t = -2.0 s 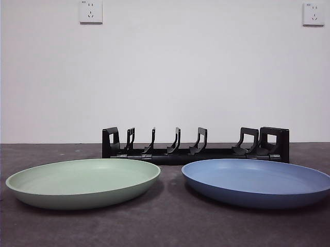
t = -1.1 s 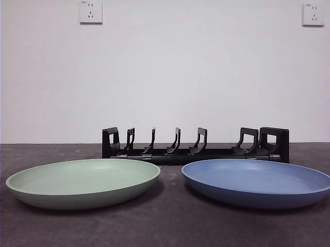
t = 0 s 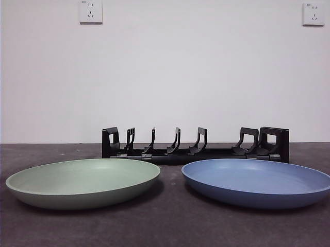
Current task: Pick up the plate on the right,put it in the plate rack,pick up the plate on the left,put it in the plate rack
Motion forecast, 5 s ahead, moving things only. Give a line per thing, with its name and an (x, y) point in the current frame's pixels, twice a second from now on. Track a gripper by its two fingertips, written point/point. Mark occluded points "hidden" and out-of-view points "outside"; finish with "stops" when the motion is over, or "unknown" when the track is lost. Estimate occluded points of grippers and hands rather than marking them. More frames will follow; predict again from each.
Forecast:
blue plate: (257, 183) (257, 183) (257, 183) (257, 183) (256, 183) (249, 172) (241, 112) (230, 66) (219, 45) (213, 45) (193, 56)
left gripper: outside outside (55, 7)/(62, 0) (59, 14)/(67, 0) (63, 20)/(70, 0) (70, 24)/(78, 0) (106, 22)/(115, 0) (148, 48)/(157, 15) (173, 71)/(180, 36) (185, 58)/(185, 48) (179, 56)/(178, 48)
right gripper: outside outside (291, 109)/(329, 121) (288, 149)/(329, 160) (290, 171)/(327, 178) (295, 169)/(309, 169) (288, 107)/(297, 108) (280, 60)/(287, 64) (273, 42)/(281, 47) (269, 39)/(280, 47) (241, 15)/(273, 41)

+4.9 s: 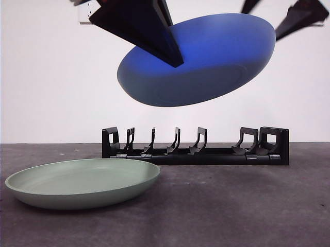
blue plate: (196, 60) (165, 30) (146, 67) (146, 98) (143, 115) (148, 118) stops
left gripper: (179, 64)/(179, 55) (174, 1)/(166, 1) (154, 45)/(146, 47) (156, 80)/(147, 81) (154, 99)/(144, 99) (150, 69)/(136, 74) (119, 0)/(106, 3) outside outside outside outside
right gripper: (241, 15)/(273, 41) outside outside outside outside outside outside (180, 44)/(215, 76) (138, 136)/(178, 153) (137, 165)/(167, 173) (147, 175)/(155, 176)

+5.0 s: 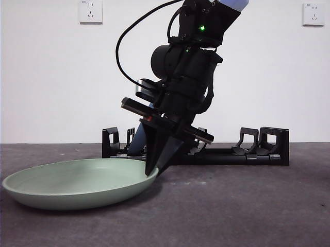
green plate: (80, 184) (82, 187) (150, 77) (199, 36) (205, 26) (205, 35) (213, 34) (217, 32) (207, 53) (196, 81) (194, 109)
left gripper: outside outside outside (127, 49)/(150, 18) (146, 51)/(159, 17) (160, 42)/(164, 24) (191, 23)/(188, 16) (225, 8)/(215, 6) (220, 40)/(211, 40) (209, 72)/(200, 71) (206, 100)/(198, 99)
right gripper: (147, 175)/(154, 177) (150, 173)/(155, 174) (207, 69)/(214, 71) (251, 29)/(258, 31) (256, 19)/(264, 23) (259, 25)/(268, 30) (260, 28)/(271, 33) outside outside outside outside

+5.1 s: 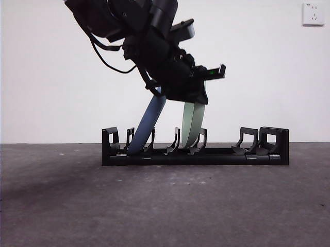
green plate: (194, 112) (190, 121) (198, 120) stops
left gripper: (206, 103)/(197, 102) (203, 114)/(194, 112) (214, 114)/(201, 114) (213, 74)/(194, 77) outside outside outside outside outside outside outside

